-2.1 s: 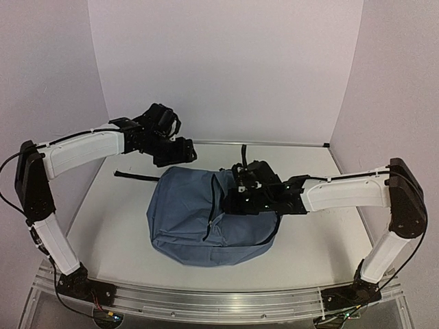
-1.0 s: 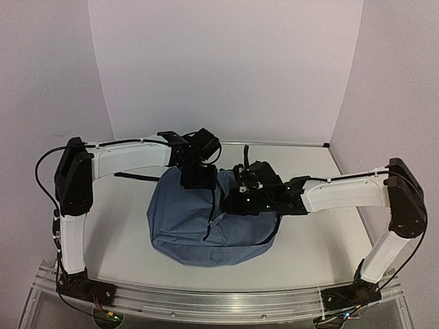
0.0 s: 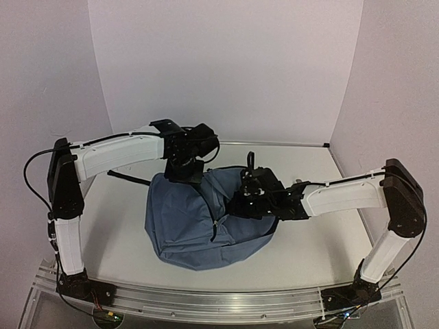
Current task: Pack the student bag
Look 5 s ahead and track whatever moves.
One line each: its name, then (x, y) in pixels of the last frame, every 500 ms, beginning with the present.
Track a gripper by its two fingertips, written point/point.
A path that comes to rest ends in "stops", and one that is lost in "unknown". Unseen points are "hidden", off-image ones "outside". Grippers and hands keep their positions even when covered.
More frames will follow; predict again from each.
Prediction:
blue backpack: (208, 217) (208, 217) (208, 217) (208, 217) (208, 217) (206, 217) (205, 217) (200, 217) (197, 215) stops
left gripper: (196, 186)/(191, 185) (208, 192)/(192, 190) (215, 203)/(195, 201) (211, 209)/(200, 208) (202, 209)/(198, 207) (190, 200)/(186, 198) (182, 197)/(179, 196) (177, 185)/(175, 183) (175, 180)/(174, 178) stops
right gripper: (228, 213)/(227, 209) (225, 211)/(224, 206) (225, 212)/(224, 208) (225, 212)/(224, 208) (225, 212)/(224, 208) (224, 211)/(224, 208) (226, 203)/(226, 199) (250, 177)/(253, 173) (298, 183)/(297, 175) (300, 200)/(301, 186) (300, 198)/(300, 186)

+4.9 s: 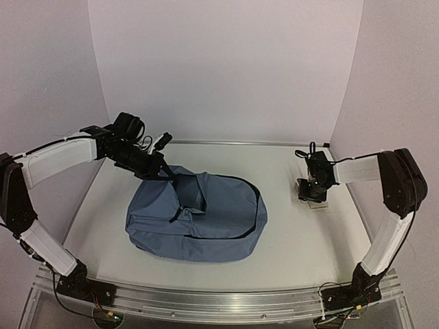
cream stapler: (301, 191) (300, 185) (285, 166) (224, 182) (191, 191) (181, 194) (181, 195) (177, 195) hidden hidden (174, 194)
right gripper: (300, 199)/(300, 185) (298, 192)/(299, 184) (284, 174)/(287, 171) (227, 189)/(229, 185) (193, 197)/(196, 191) (178, 199)/(181, 190) (188, 203)/(185, 189) (180, 202)/(180, 196) (173, 199)/(173, 194) (171, 194)/(171, 190) (203, 174)/(207, 169)

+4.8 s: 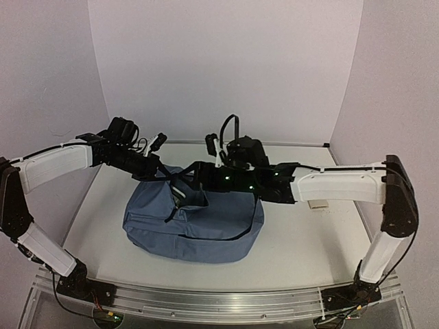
small beige notebook: (316, 197) (316, 197) (316, 197) (317, 197) (318, 196) (305, 175) (279, 145) (245, 137) (228, 140) (227, 142) (227, 144)
left gripper: (172, 179)/(171, 177) (170, 178)/(168, 176) (169, 180)/(168, 178) (169, 181)/(168, 179) (170, 182)/(168, 178) (180, 167)/(172, 164) (202, 143)/(191, 144) (226, 144)/(218, 144) (233, 147)/(230, 147) stops
right gripper: (178, 176)/(182, 174) (254, 169)/(256, 159) (289, 191)/(302, 186) (303, 201)/(319, 198) (307, 200)/(316, 198) (302, 175)/(305, 173) (286, 143)/(287, 142) (258, 134)/(259, 134) (244, 135)/(244, 136) (240, 139)/(241, 141) (236, 144)/(238, 145)

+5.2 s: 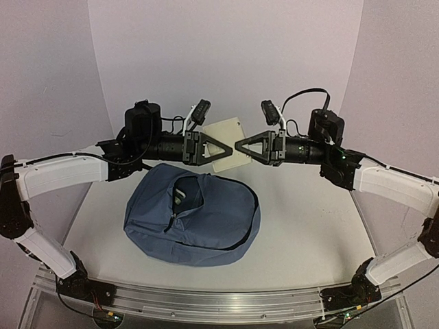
small beige notebook: (227, 145) (217, 170) (207, 194) (201, 194) (193, 199) (187, 197) (186, 195) (184, 193) (181, 191) (176, 191) (172, 193)
left gripper: (233, 151)/(230, 150) (205, 173)/(191, 170) (178, 194)/(154, 188) (177, 195)/(162, 189) (173, 196)/(168, 194) stops
right gripper: (235, 145)/(237, 146) (222, 170)/(224, 169) (210, 193)/(211, 191) (203, 193)/(205, 191) (195, 198)/(197, 196) (190, 197)/(191, 194) (188, 195)/(189, 192) (186, 192)/(187, 190) (182, 191)/(184, 189) (178, 194)/(179, 190) (176, 204)/(179, 191)

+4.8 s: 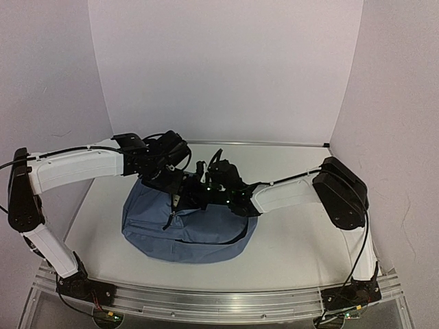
left gripper: (173, 195)/(169, 193) (172, 193)/(169, 191) (171, 192)/(168, 190) (171, 192)/(168, 190) (172, 192)/(168, 190) (172, 191)/(169, 190) (185, 199)/(181, 197) (194, 181)/(174, 180) (174, 192)/(153, 197) (154, 202)/(133, 213) (148, 209)/(130, 219)
right gripper: (175, 207)/(178, 191) (178, 198)/(180, 189) (179, 192)/(181, 189) (171, 195)/(173, 192) (172, 193)/(173, 190) (195, 171)/(198, 169) (210, 189)/(213, 186) (199, 186)/(204, 182) (181, 207)/(186, 198) (163, 228)/(168, 213) (161, 233)/(164, 221)

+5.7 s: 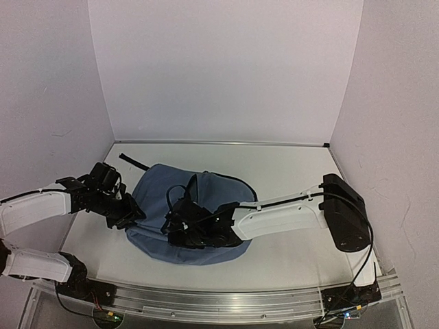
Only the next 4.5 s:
left gripper: (145, 217)/(133, 224) (142, 221)/(139, 223) (142, 221)/(139, 223) (142, 221)/(139, 223) (143, 214)/(139, 217) (152, 195)/(144, 199) (170, 209)/(161, 206) (176, 221)/(167, 213) (177, 224)/(167, 217) (170, 225)/(167, 223)
right gripper: (165, 236)/(163, 228) (164, 234)/(163, 230) (163, 232)/(161, 230) (169, 227)/(168, 224) (172, 218)/(171, 215) (174, 214)/(173, 211) (174, 211)/(173, 208) stops

